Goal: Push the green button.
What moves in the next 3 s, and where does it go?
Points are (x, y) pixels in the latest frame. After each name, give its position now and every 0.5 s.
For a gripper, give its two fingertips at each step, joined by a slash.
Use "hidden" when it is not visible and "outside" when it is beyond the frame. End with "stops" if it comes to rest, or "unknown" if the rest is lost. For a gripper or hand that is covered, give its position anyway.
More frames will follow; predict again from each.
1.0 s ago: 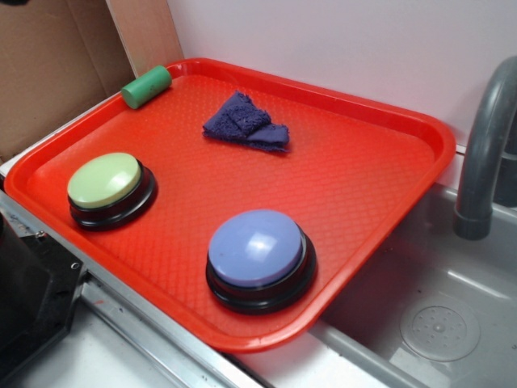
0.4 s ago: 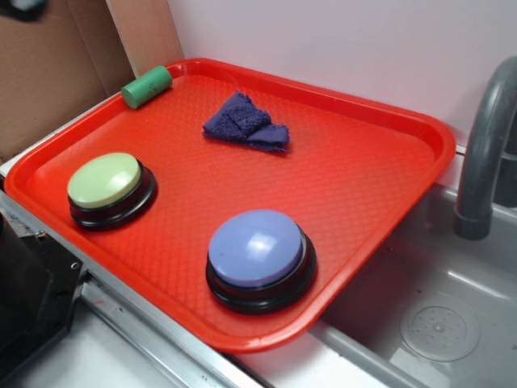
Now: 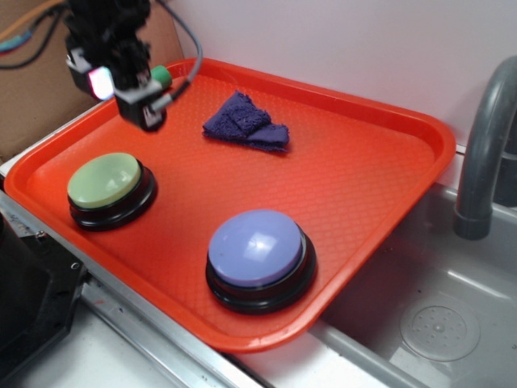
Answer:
robot's right gripper: (107, 100)/(147, 124) (94, 135)/(126, 163) (113, 154)/(142, 183) (76, 80)/(109, 102) (62, 53)/(92, 75) (56, 46)/(87, 70) (59, 33)/(91, 56)

